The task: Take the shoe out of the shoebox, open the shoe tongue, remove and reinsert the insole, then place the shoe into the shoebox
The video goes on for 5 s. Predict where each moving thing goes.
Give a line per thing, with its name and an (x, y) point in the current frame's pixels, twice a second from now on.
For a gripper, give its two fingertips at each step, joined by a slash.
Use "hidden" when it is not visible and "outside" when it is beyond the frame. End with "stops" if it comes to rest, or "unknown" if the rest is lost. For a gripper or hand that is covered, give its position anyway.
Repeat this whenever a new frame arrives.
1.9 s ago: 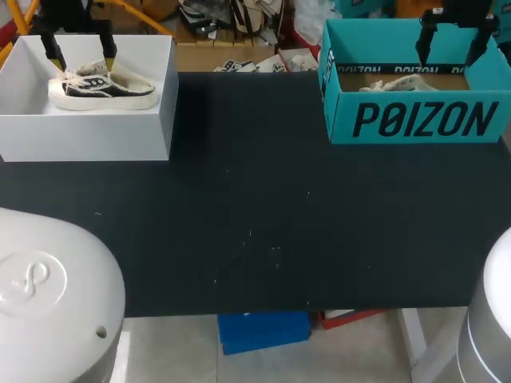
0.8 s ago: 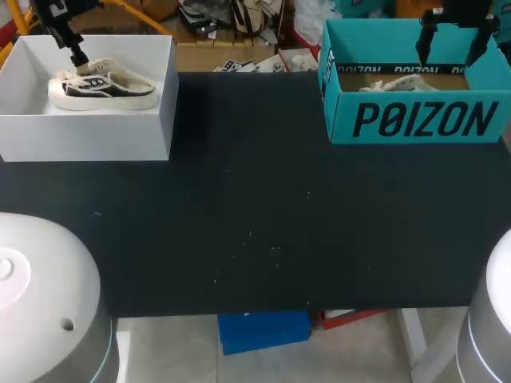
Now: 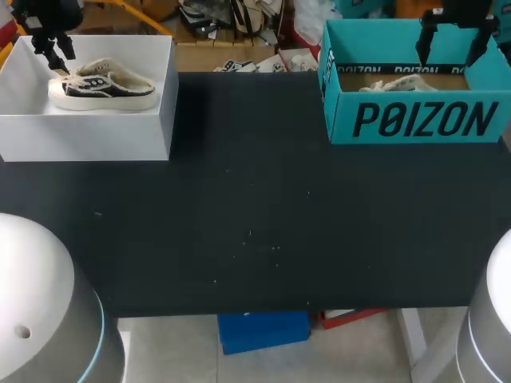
black and white canvas sneaker: (102, 87) (102, 87) (102, 87) (102, 87) (102, 87) (104, 86) (101, 69) (98, 51) (126, 46) (166, 79) (198, 127)
robot's left gripper: (73, 60)/(68, 74) (84, 66)/(77, 81) (96, 77)/(90, 92) (102, 90)/(98, 101) (105, 95)/(104, 100) (106, 95)/(106, 96) (103, 76)/(103, 77) (99, 56)/(99, 56) (131, 48)/(131, 49) (177, 77)/(177, 78) (206, 142)/(206, 143)

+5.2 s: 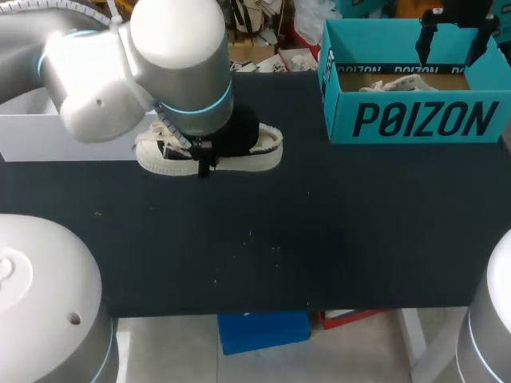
black and white canvas sneaker: (208, 148) (220, 173) (232, 198) (240, 207) stops
robot's left gripper: (216, 159)/(216, 160) (234, 199)/(234, 200) (241, 211)/(241, 212) (247, 216)/(246, 223) (247, 180)/(248, 215) (220, 150)/(221, 184) (174, 153)/(175, 187) (161, 155)/(163, 189) stops
robot's right gripper: (424, 65)/(464, 65) (424, 65)/(464, 65) (424, 65)/(464, 65) (424, 65)/(464, 65) (424, 65)/(464, 65) (424, 65)/(464, 65) (424, 65)/(464, 65) (424, 65)/(464, 65) (410, 64)/(449, 60) (388, 82)/(418, 62) (396, 110)/(408, 83)

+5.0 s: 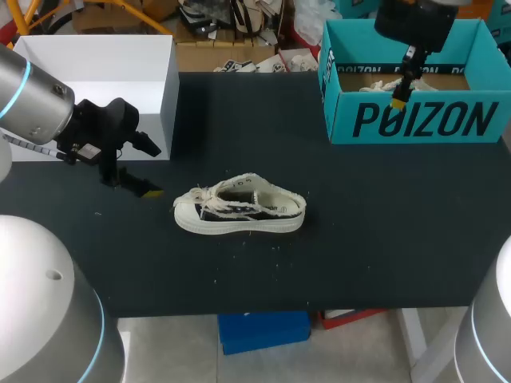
robot's right gripper: (396, 110)/(408, 83) (398, 144)/(388, 112) (401, 144)/(390, 112) (400, 144)/(388, 111) (366, 163)/(358, 128) (352, 174)/(346, 137) (336, 185)/(333, 148) (315, 198)/(315, 161) (302, 213)/(303, 178) (294, 218)/(296, 185) (289, 221)/(291, 188)

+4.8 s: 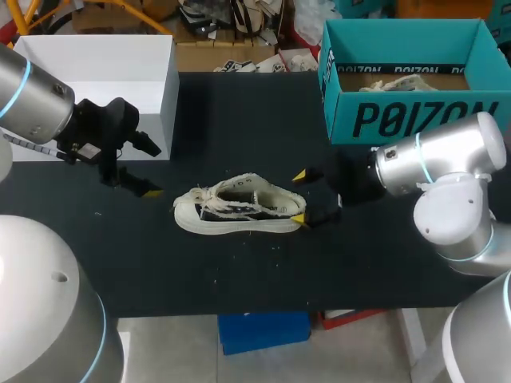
robot's left gripper: (159, 157)/(161, 191) (159, 157)/(161, 191) (159, 157)/(161, 191) (159, 157)/(161, 191) (159, 157)/(161, 191) (160, 164)/(165, 197) (175, 172)/(197, 198) (176, 175)/(201, 198) (190, 181)/(227, 187) (204, 183)/(244, 191) (229, 185)/(269, 194)
robot's right gripper: (291, 220)/(293, 187) (286, 223)/(288, 191) (282, 226)/(284, 194) (279, 229)/(281, 198) stops

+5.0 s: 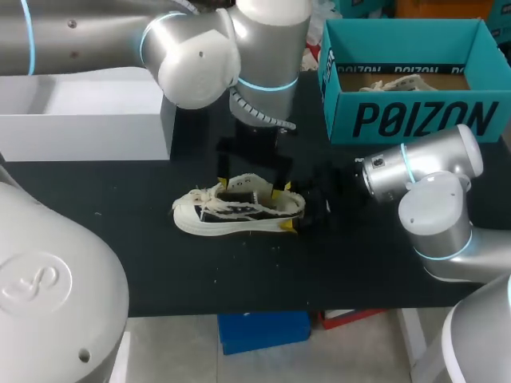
robot's left gripper: (229, 185)/(269, 194) (230, 188)/(269, 199) (227, 191)/(264, 204) (237, 199)/(251, 205) (247, 198)/(248, 198) (243, 187)/(244, 187) (222, 182)/(223, 182) (206, 182)/(207, 182) (193, 191)/(194, 191) (187, 199)/(188, 199) (195, 188)/(214, 189)

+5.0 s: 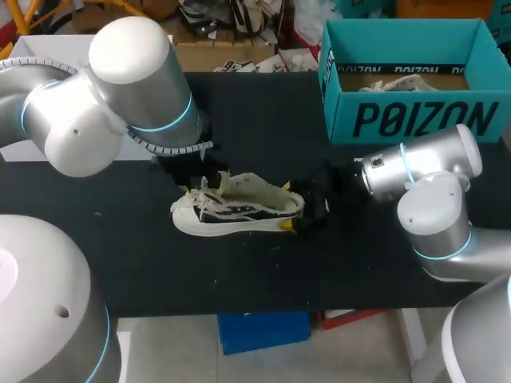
robot's left gripper: (195, 188)/(214, 189) (230, 181)/(235, 183) (241, 183)/(241, 183) (239, 182)/(239, 182) (250, 175)/(250, 175) (247, 180)/(247, 180) (250, 182)/(250, 182) (250, 187)/(250, 187) (250, 193)/(250, 193) (252, 208)/(252, 208) (252, 220)/(252, 220)

